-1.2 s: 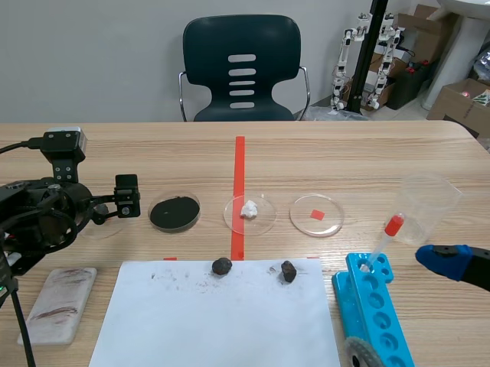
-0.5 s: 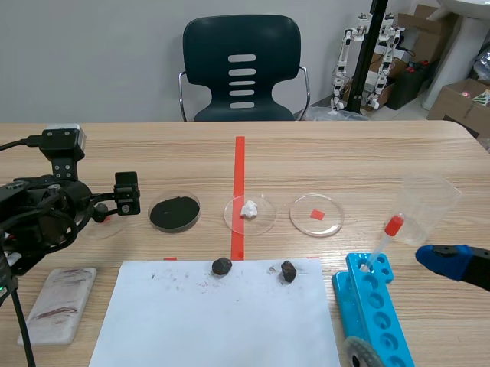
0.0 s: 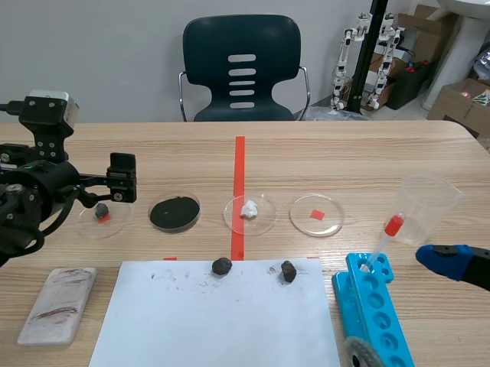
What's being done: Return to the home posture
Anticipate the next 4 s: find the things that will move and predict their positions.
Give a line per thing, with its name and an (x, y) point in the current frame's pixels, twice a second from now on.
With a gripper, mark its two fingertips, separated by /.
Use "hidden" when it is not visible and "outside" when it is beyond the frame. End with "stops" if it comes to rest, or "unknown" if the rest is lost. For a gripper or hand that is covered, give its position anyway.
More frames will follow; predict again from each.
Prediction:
robot's left gripper: (67, 157)/(126, 160) (76, 177)/(146, 200) (58, 221)/(137, 270) (47, 226)/(130, 282) stops

